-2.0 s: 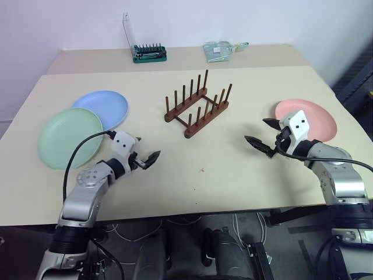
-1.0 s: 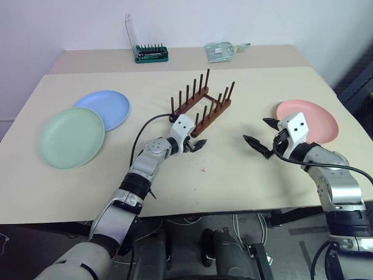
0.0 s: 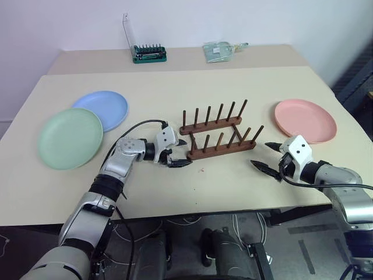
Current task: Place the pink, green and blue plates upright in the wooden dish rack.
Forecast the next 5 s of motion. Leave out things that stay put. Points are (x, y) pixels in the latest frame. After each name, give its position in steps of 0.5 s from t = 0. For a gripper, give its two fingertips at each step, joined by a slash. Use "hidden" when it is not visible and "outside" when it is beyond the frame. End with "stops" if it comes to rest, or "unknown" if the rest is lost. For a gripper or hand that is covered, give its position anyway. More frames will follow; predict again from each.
wooden dish rack: (218, 132) (220, 133) (216, 124) (212, 116) (212, 116) (210, 115) (216, 116) (216, 116) (216, 116) (213, 112) (209, 108)
pink plate: (306, 121) (308, 122) (306, 123) (301, 120) (301, 108) (295, 81) (259, 40) (252, 68) (250, 93) (252, 95) (254, 97)
green plate: (71, 138) (73, 138) (76, 138) (69, 142) (68, 143) (66, 144) (73, 140) (71, 140) (71, 140) (72, 138) (74, 136)
left gripper: (187, 143)/(193, 162) (188, 174)/(189, 177) (203, 154)/(205, 157) (195, 143)/(198, 146) (205, 159)/(207, 162) (211, 163)/(212, 166) (213, 166)/(214, 168) (212, 167)/(213, 169) (212, 167)/(213, 169) (162, 146)/(164, 145) (112, 124)/(115, 120)
right gripper: (265, 143)/(250, 160) (244, 159)/(243, 162) (235, 142)/(232, 143) (249, 133)/(244, 136) (272, 121)/(264, 126) (278, 95)/(273, 99) (266, 40)/(263, 43) (258, 58)/(255, 60) (269, 45)/(263, 46) (238, 67)/(232, 80) (206, 90)/(201, 115)

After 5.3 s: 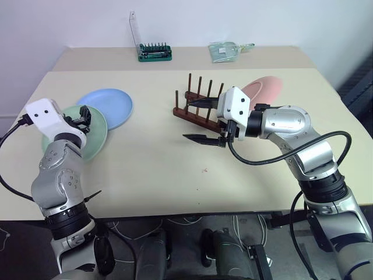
pink plate: (256, 99) (255, 98) (253, 97) (253, 95) (253, 93) (254, 92) (255, 91) (252, 90) (252, 90) (251, 89) (249, 88)
green plate: (75, 134) (74, 135) (72, 137) (71, 138) (71, 138) (71, 138) (71, 138) (81, 136) (138, 64) (154, 62) (171, 60)
blue plate: (104, 109) (103, 110) (101, 110) (100, 111) (100, 111) (100, 111) (100, 111) (97, 111) (97, 111) (94, 112) (91, 113)
left gripper: (82, 111)/(86, 106) (75, 123)/(85, 118) (64, 138)/(82, 134) (55, 151)/(76, 147) (50, 156)/(63, 151) (44, 162)/(49, 154) (47, 163)/(48, 155) (58, 160)/(57, 157) (100, 73)/(99, 68) (86, 49)/(83, 38) (72, 25)/(68, 8)
right gripper: (188, 103)/(182, 135) (198, 110)/(193, 132) (210, 117)/(205, 127) (217, 120)/(212, 125) (204, 122)/(199, 134) (191, 124)/(185, 144) (183, 123)/(177, 146) (183, 120)/(178, 143) (165, 100)/(165, 132) (170, 92)/(171, 111) (175, 83)/(176, 89)

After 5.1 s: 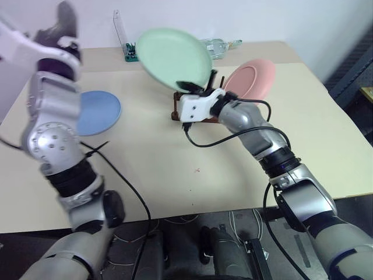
green plate: (174, 60) (219, 41) (229, 58) (227, 53) (222, 63) (211, 83) (213, 82) stops
blue plate: (90, 113) (97, 111) (92, 112) (92, 112) (92, 112) (92, 112) (95, 111) (99, 109) (103, 108) (123, 69) (140, 55)
left gripper: (69, 20)/(65, 2) (130, 115)/(152, 122) (162, 135)/(179, 148) (164, 135)/(181, 148) (165, 135)/(182, 147) (164, 134)/(181, 146) (135, 133)/(145, 139) (106, 131)/(110, 132) (85, 128)/(83, 125) (94, 85)/(92, 81) (106, 70)/(104, 65)
right gripper: (176, 82)/(177, 85) (217, 43)/(213, 44) (229, 49)/(225, 51) (227, 42)/(223, 44) (222, 48)/(217, 50) (214, 52)/(207, 55) (197, 61)/(189, 75) (179, 70)/(170, 95) (165, 91)/(157, 124) (153, 91)/(151, 125) (152, 79)/(153, 101)

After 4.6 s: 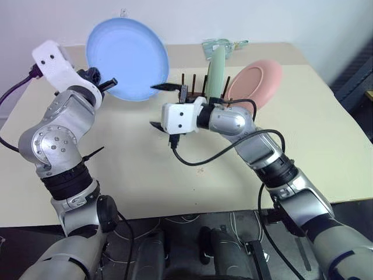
green plate: (215, 80) (216, 80) (212, 80) (213, 80) (212, 80) (211, 79) (225, 85) (225, 86) (226, 86) (216, 81) (215, 80)
blue plate: (128, 59) (143, 54) (146, 47) (159, 19) (182, 42) (189, 71) (185, 78) (185, 78) (186, 78) stops
left gripper: (96, 75)/(94, 70) (108, 69)/(107, 64) (76, 22)/(74, 11) (89, 96)/(104, 95) (120, 127)/(140, 133) (138, 131)/(155, 139) (141, 131)/(159, 140) (164, 139)/(179, 152) (172, 142)/(186, 156) stops
right gripper: (150, 87)/(149, 122) (152, 77)/(154, 96) (154, 78)/(156, 86) (155, 26)/(152, 28) (176, 32)/(172, 34) (186, 61)/(182, 63) (181, 44)/(173, 47) (237, 84)/(234, 88) (237, 96)/(234, 99) (225, 92)/(223, 95) (290, 71)/(287, 75)

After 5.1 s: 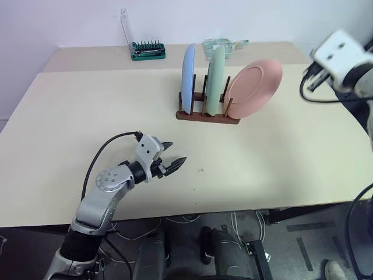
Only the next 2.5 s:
pink plate: (253, 89) (249, 86) (251, 88) (248, 88) (245, 89) (241, 88)
left gripper: (173, 143)/(187, 157) (171, 144)/(185, 158) (170, 141)/(184, 154) (168, 138)/(183, 150) stops
right gripper: (307, 66)/(304, 71) (268, 86)/(266, 89) (270, 88)/(268, 92) (264, 84)/(262, 88) (263, 79)/(261, 83) (270, 72)/(269, 75)

